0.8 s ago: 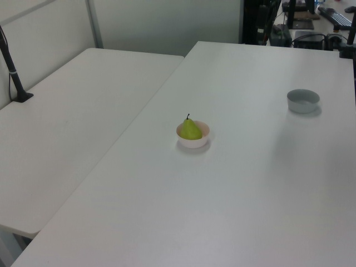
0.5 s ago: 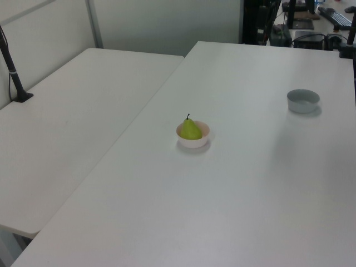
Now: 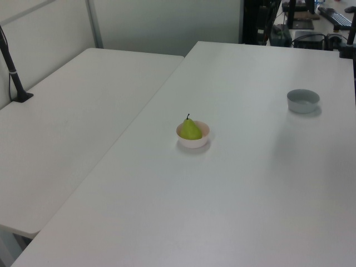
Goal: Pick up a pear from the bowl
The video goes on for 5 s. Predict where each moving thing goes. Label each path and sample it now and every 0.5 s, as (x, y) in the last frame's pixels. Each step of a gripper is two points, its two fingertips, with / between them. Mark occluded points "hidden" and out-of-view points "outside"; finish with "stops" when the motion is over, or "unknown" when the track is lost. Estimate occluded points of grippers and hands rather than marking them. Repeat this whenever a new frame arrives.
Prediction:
green pear: (191, 130) (191, 130) (191, 130) (191, 130) (191, 130) (191, 130) (190, 129) (189, 129) (185, 110) (199, 80) (225, 59)
gripper: (267, 34)/(260, 41) (262, 36)/(263, 45) (247, 49)/(249, 59) (223, 77)/(222, 89) (207, 101)/(200, 113) (198, 115)/(191, 128) (194, 123)/(188, 135) (192, 125)/(187, 134) (188, 104)/(183, 112) (203, 73)/(197, 80) (231, 53)/(225, 59)

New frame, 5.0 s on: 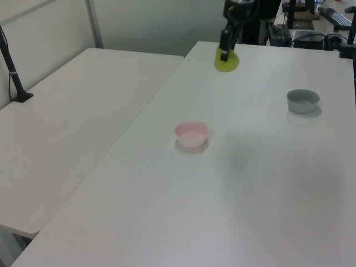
green pear: (226, 59) (247, 42) (247, 37) (235, 54) (230, 72) (231, 84) stops
gripper: (231, 53)/(225, 59) (249, 38)/(247, 44) (249, 33)/(248, 39) (237, 51)/(234, 56) (232, 67)/(230, 73) (232, 79)/(232, 86) (231, 81)/(230, 88) (231, 73)/(230, 84) (238, 59)/(237, 68) (261, 37)/(259, 42) (270, 32)/(263, 35)

